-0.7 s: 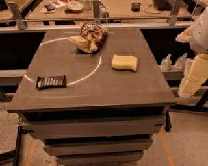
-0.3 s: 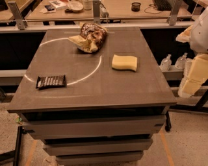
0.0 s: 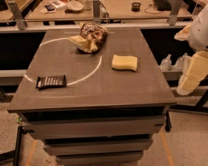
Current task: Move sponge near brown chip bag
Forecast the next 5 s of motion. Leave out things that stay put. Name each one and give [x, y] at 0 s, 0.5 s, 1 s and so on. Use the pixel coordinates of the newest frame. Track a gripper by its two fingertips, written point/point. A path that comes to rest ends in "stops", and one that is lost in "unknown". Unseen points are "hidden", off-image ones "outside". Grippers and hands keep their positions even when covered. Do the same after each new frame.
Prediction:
yellow sponge: [124, 63] [124, 63] [124, 63] [124, 63] [124, 63] [124, 63] [124, 63] [123, 64] [123, 64] [120, 56] [115, 46]
robot gripper: [182, 92]/[185, 72] [171, 79]/[175, 61] [157, 69]/[162, 54] [146, 65]/[152, 51] [141, 67]/[146, 53] [139, 72]/[143, 59] [135, 73]/[139, 61] [131, 72]/[134, 59] [127, 70]/[129, 58] [124, 63]/[127, 51] [118, 53]/[122, 43]

